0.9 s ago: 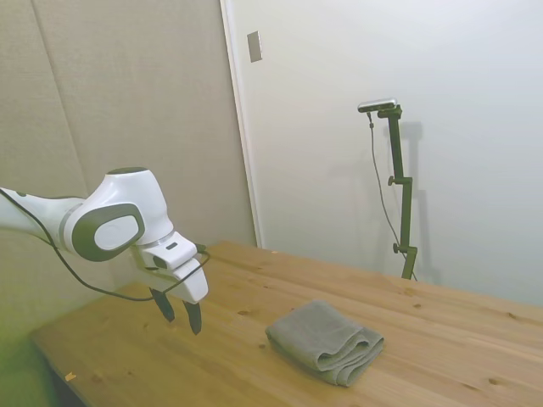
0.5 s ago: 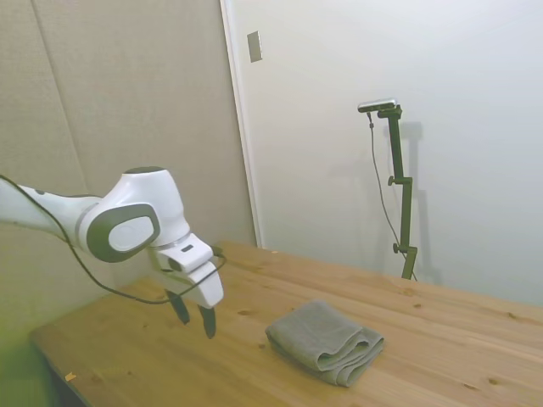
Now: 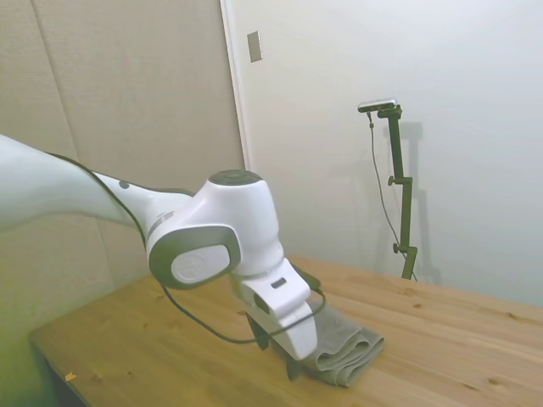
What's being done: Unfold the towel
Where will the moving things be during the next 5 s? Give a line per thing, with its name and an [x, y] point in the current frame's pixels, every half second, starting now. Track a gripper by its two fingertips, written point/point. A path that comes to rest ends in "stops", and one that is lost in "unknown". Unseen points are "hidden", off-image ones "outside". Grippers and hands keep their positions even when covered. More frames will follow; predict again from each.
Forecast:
gray towel: [324, 343] [324, 343] [324, 343] [324, 343] [324, 343] [324, 343] [323, 343] [323, 343] [316, 336] [309, 326] [301, 319]
gripper: [294, 374]/[267, 346] [341, 382]/[310, 346] [334, 374]/[303, 342] [318, 370]/[288, 339] [319, 368]/[290, 338] [315, 365]/[294, 343] [308, 356]/[300, 348] [305, 344]/[305, 344] [288, 301]/[288, 301] [268, 275]/[268, 275] [253, 268]/[253, 268]

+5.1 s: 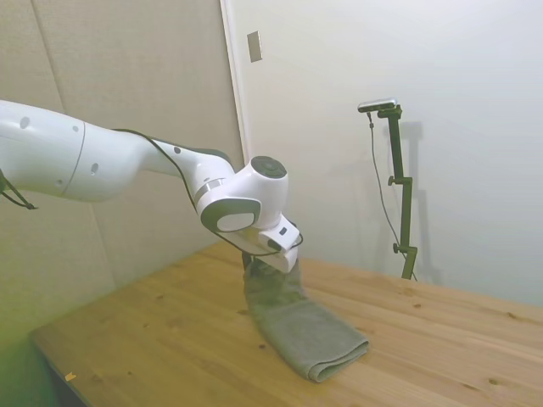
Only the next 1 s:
gripper: [252, 271]/[252, 271] [249, 271]/[249, 271] [253, 273]/[241, 266]

